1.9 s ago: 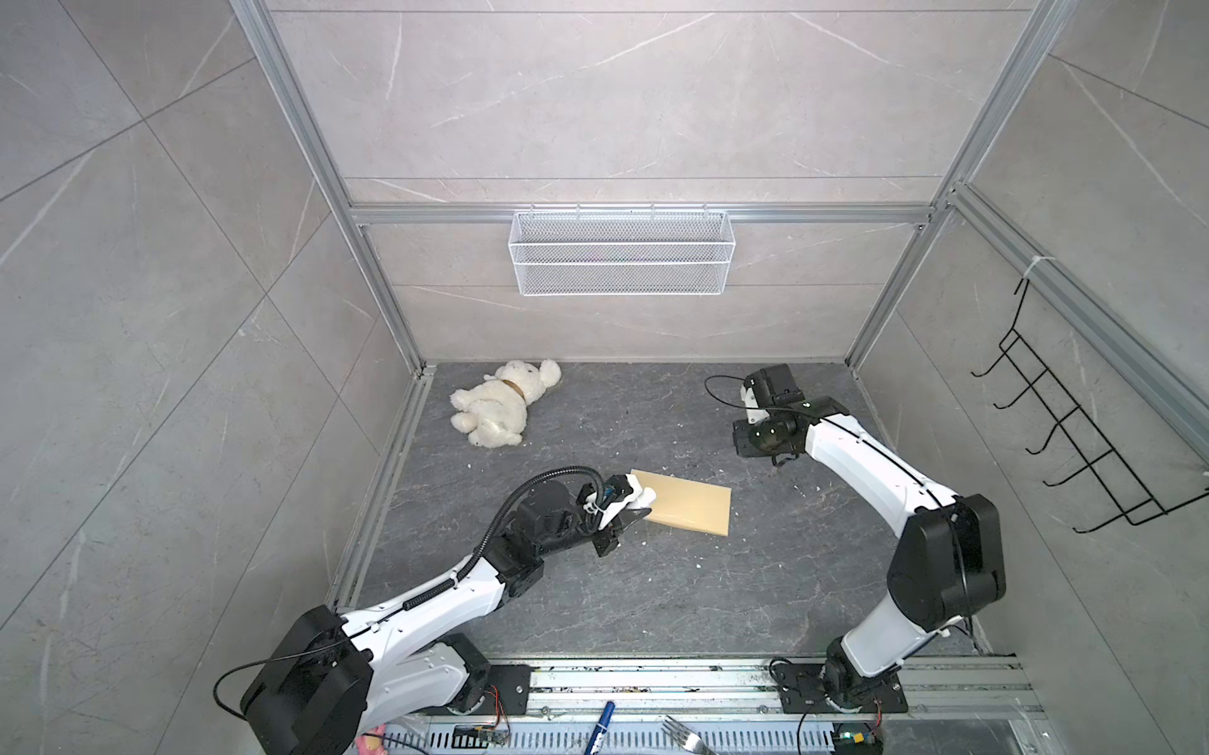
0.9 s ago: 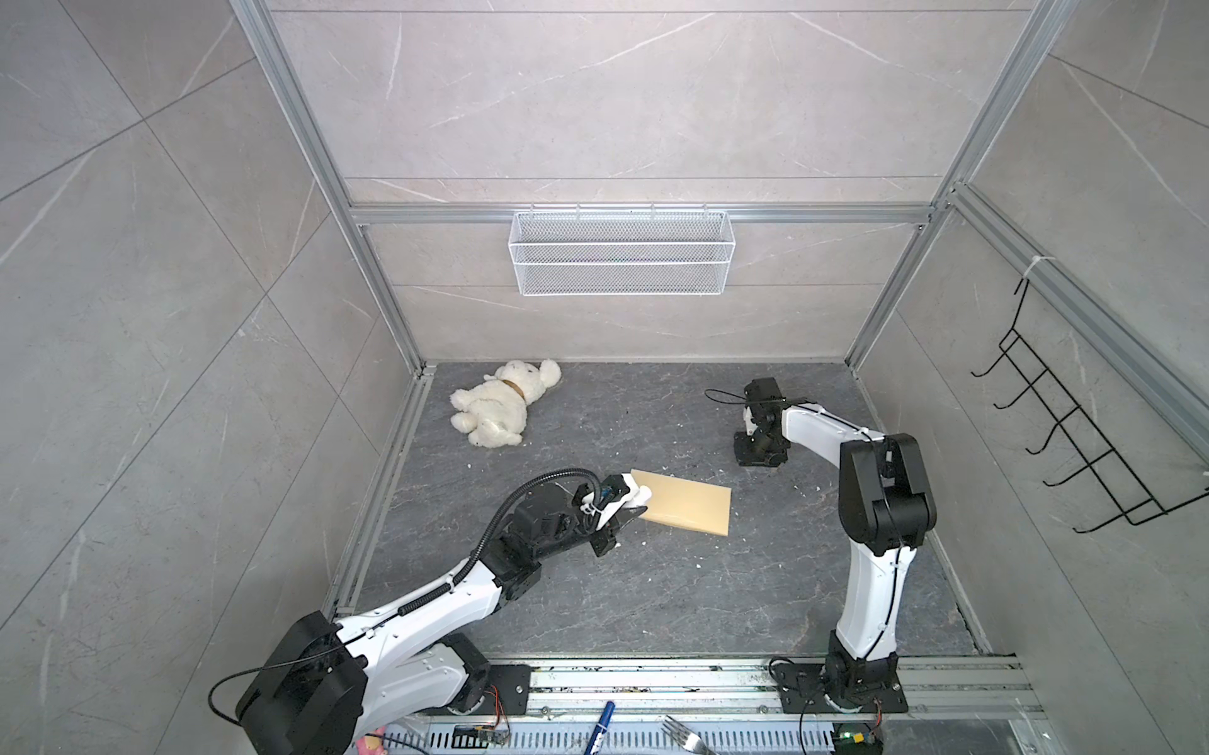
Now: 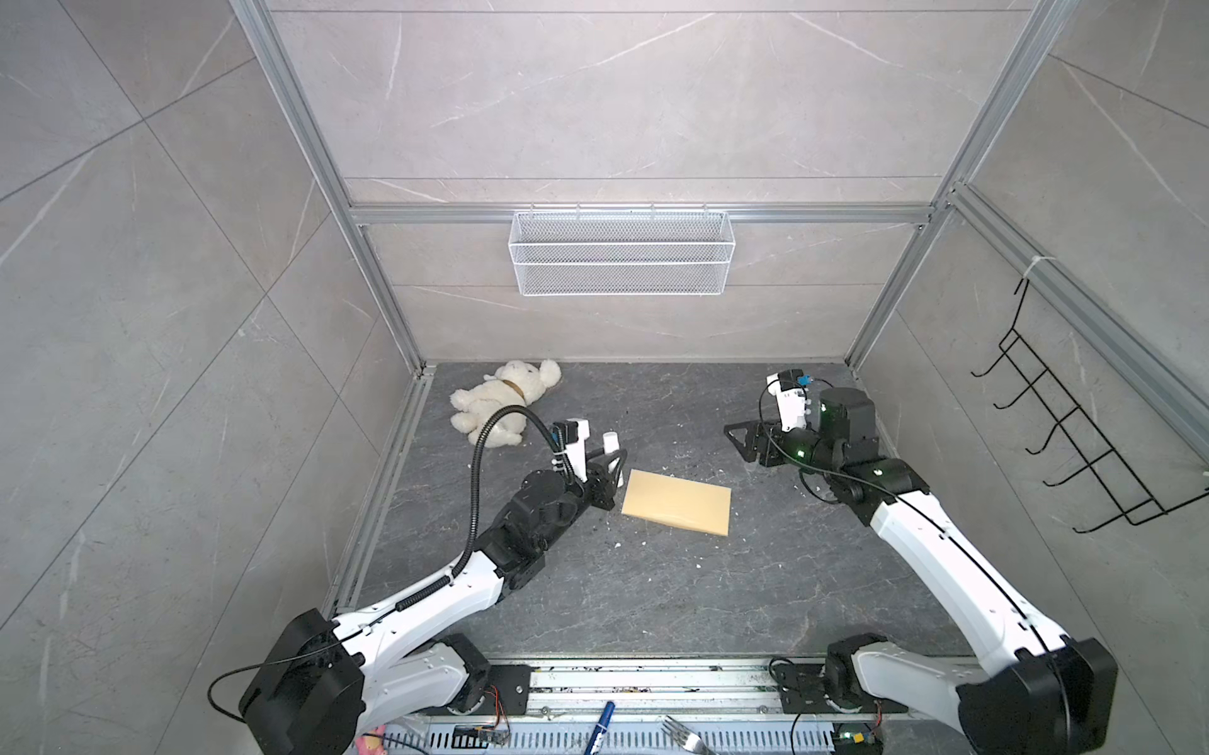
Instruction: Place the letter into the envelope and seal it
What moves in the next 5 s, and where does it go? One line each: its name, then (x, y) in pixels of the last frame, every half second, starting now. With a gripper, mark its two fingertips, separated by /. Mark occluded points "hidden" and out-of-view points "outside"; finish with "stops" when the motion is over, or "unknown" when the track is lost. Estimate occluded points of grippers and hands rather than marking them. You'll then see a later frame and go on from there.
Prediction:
robot's right gripper: (725, 430)/(751, 427) (642, 490)/(667, 467) (612, 481)/(636, 463) (609, 469)/(626, 456) (612, 463)/(621, 457) (626, 456)/(630, 452) (626, 457)/(640, 447) (619, 480)/(643, 461) (618, 469)/(636, 457) stops

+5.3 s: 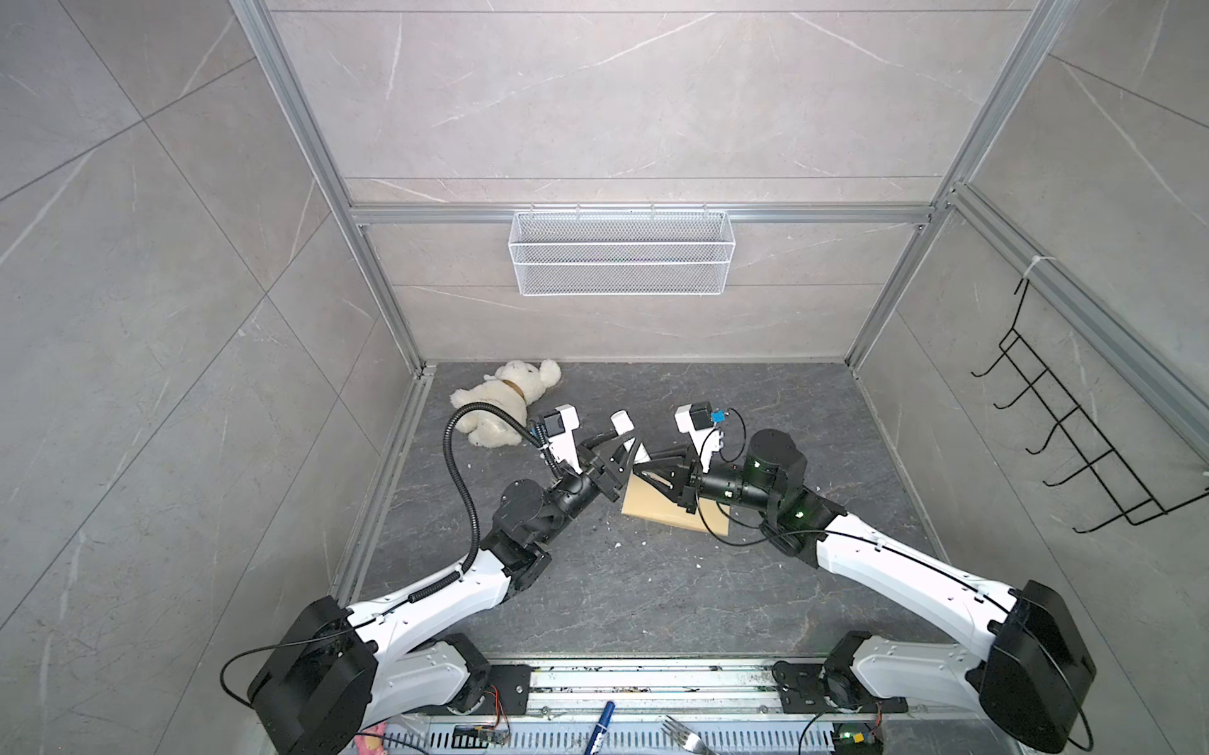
robot's right gripper: (635, 465)/(639, 459) (639, 466)/(640, 461) (635, 480)/(659, 456) (630, 478)/(653, 461) (628, 466)/(645, 454) (629, 463)/(639, 456) (644, 463)/(645, 456) (646, 464)/(648, 454) (641, 475)/(670, 447) (624, 474)/(648, 454) (631, 459)/(645, 448)

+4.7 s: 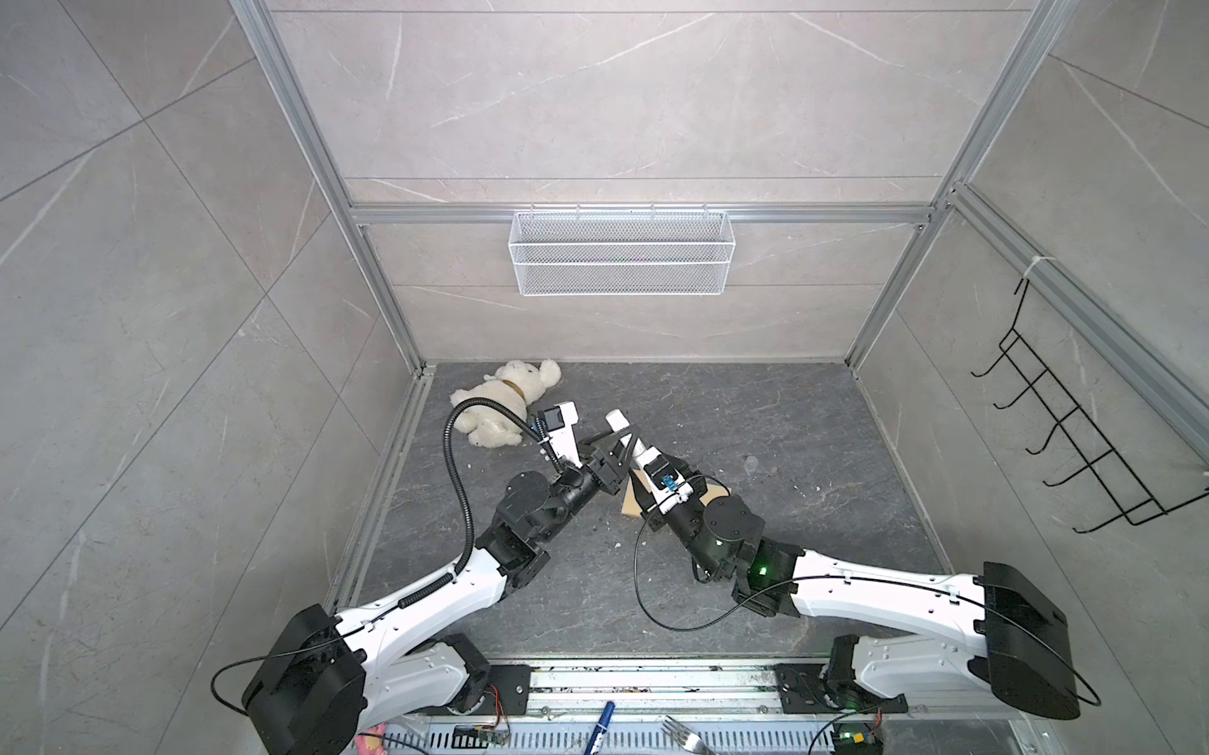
robot's right gripper: (626, 465)/(649, 448) (631, 457)/(642, 449) (636, 456)/(645, 448) (646, 456)/(646, 451) (647, 457)/(653, 444) (641, 473)/(667, 447) (630, 470)/(654, 450) (636, 458)/(649, 448) (639, 457)/(649, 449) (656, 465)/(657, 458) (658, 464)/(659, 456)

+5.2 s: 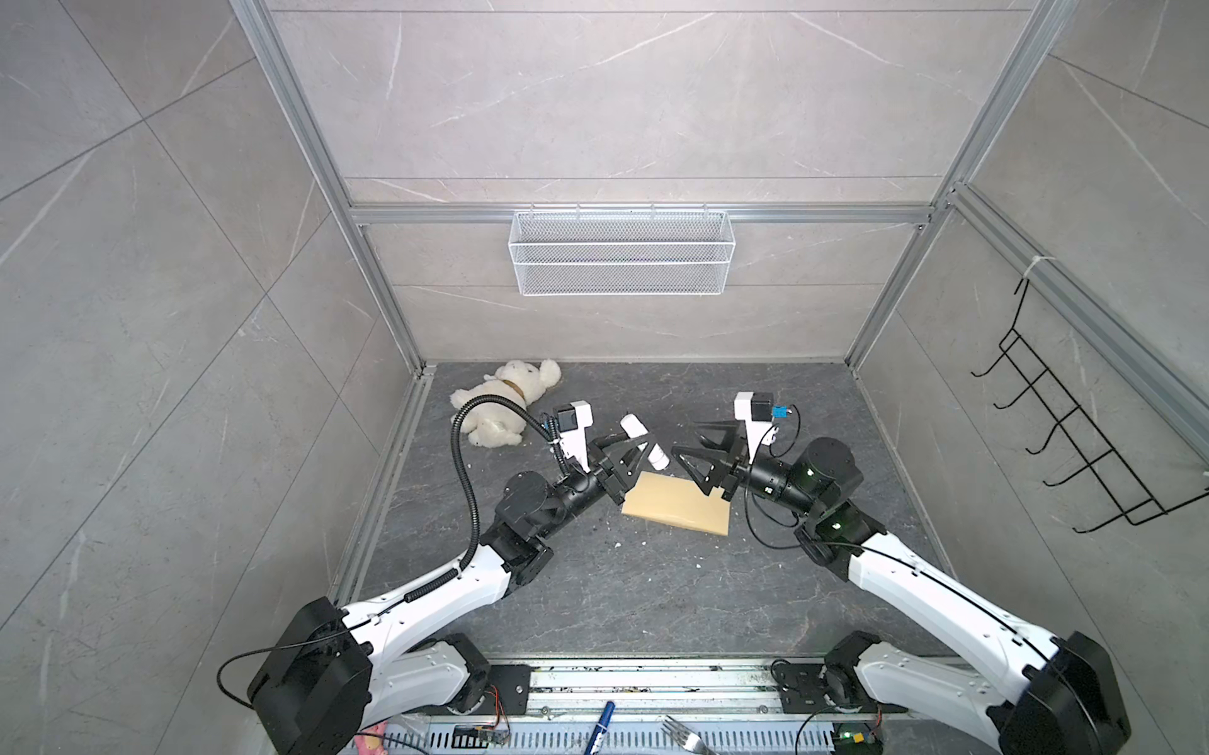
robot's right gripper: (672, 450)/(685, 427) (653, 479)/(682, 445) (649, 469)/(670, 447) (648, 465)/(664, 448) (654, 460)/(655, 459) (643, 473)/(661, 453) (653, 464)/(667, 449) (652, 461)/(664, 449) (652, 458)/(660, 449) (657, 462)/(664, 453) (663, 472)/(664, 464)

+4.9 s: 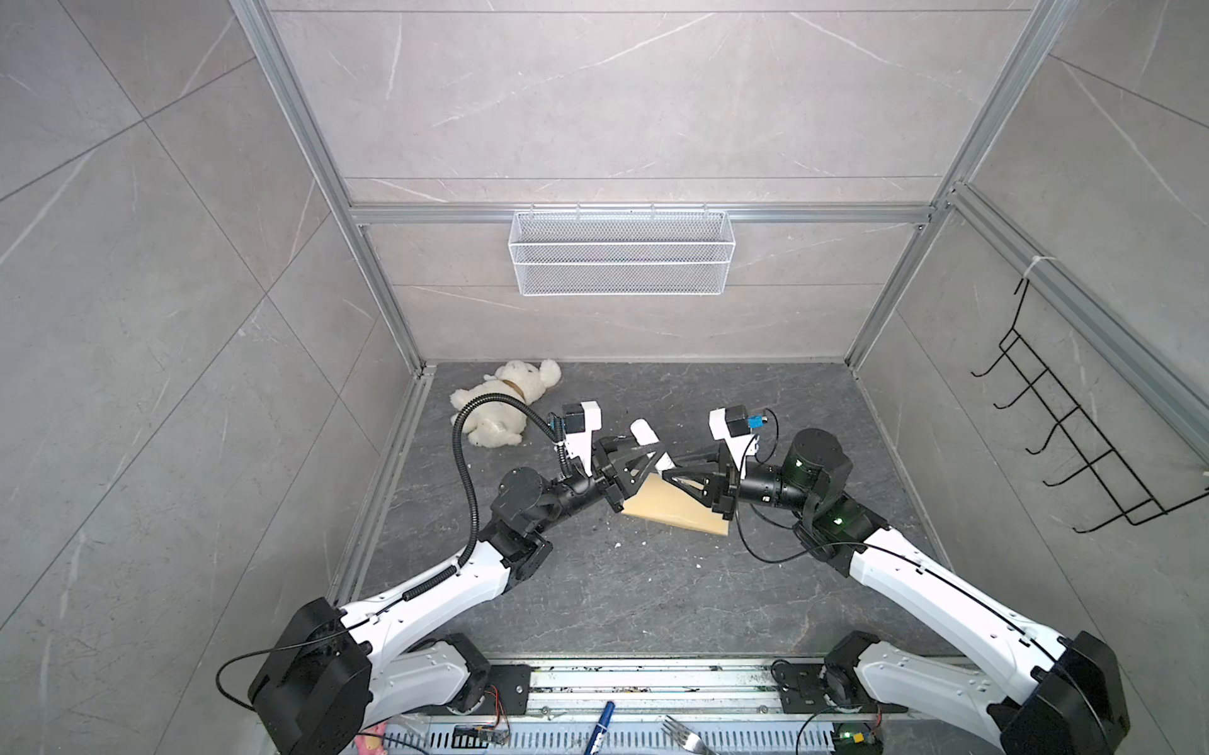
tan envelope: (676, 502) (676, 502) (676, 502) (676, 502) (676, 502) (676, 502) (676, 502) (675, 502) (661, 500) stops
white glue stick: (654, 447) (652, 449) (631, 452) (617, 456) (614, 457) (614, 457) (614, 457) (614, 457) (615, 456) (601, 445) (612, 442)
robot's left gripper: (660, 440)/(665, 448) (656, 440)/(662, 446) (632, 444)/(642, 446) (612, 449)/(622, 449) (611, 452)/(621, 452) (611, 452)/(622, 453) (611, 450)/(622, 451) (611, 450)/(622, 451) (613, 451)/(624, 452) (602, 441)/(611, 439) (613, 440)/(617, 433)
robot's right gripper: (663, 472)/(665, 463) (667, 460)/(677, 439) (685, 443)/(721, 433) (682, 474)/(723, 473) (704, 485)/(749, 493) (702, 486)/(744, 498) (699, 486)/(738, 500) (692, 483)/(729, 497) (677, 473)/(710, 487) (669, 472)/(703, 477) (637, 484)/(673, 451)

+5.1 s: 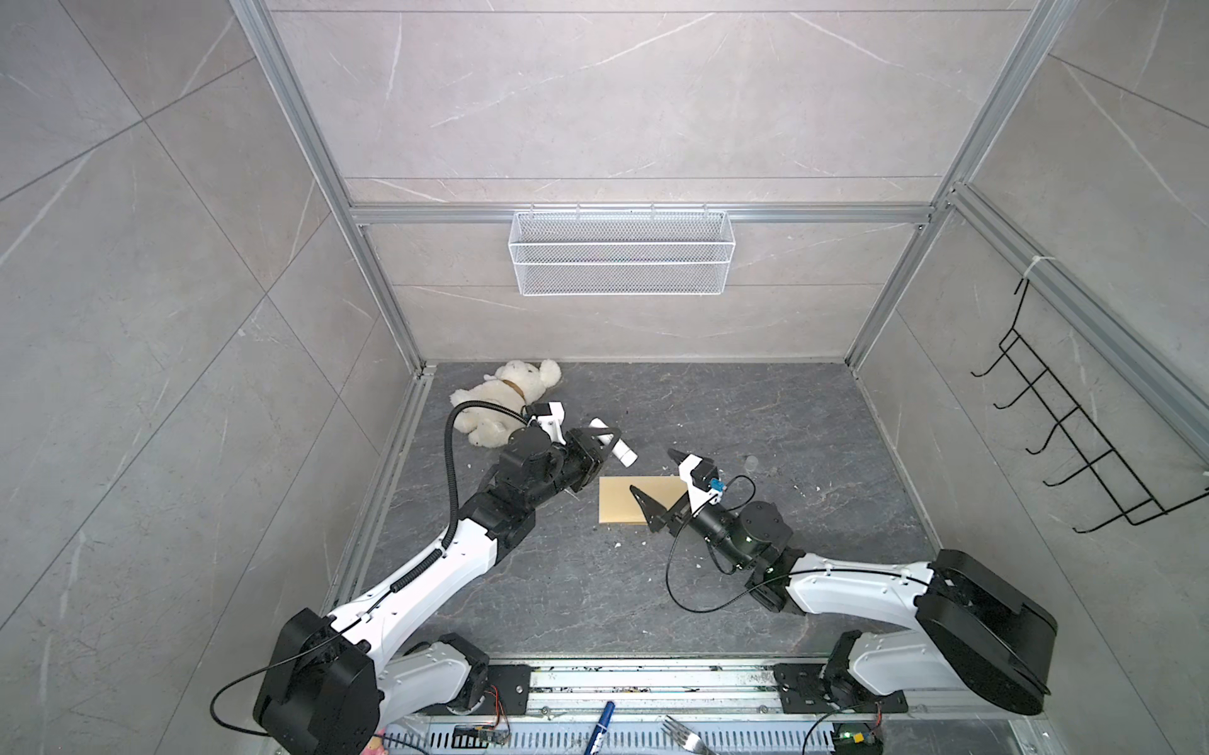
white glue stick: (614, 442) (618, 444) (618, 444) (618, 443) (618, 442) hidden hidden hidden hidden (733, 483) (733, 483)
robot's left gripper: (614, 440)/(619, 433) (618, 442)/(622, 434) (620, 442)/(624, 434) (621, 442)/(624, 434) (621, 441)/(625, 433) (605, 443)/(633, 441) (630, 473)/(654, 503) (660, 511)/(669, 530) (673, 502)/(673, 503) (663, 522)/(664, 523) (666, 543)/(667, 543)
robot's right gripper: (632, 486)/(667, 452) (615, 472)/(645, 445) (613, 458)/(634, 441) (613, 454)/(632, 440) (616, 448)/(626, 441) (660, 435)/(672, 429) (702, 460)/(713, 456) (730, 479)/(741, 475) stops

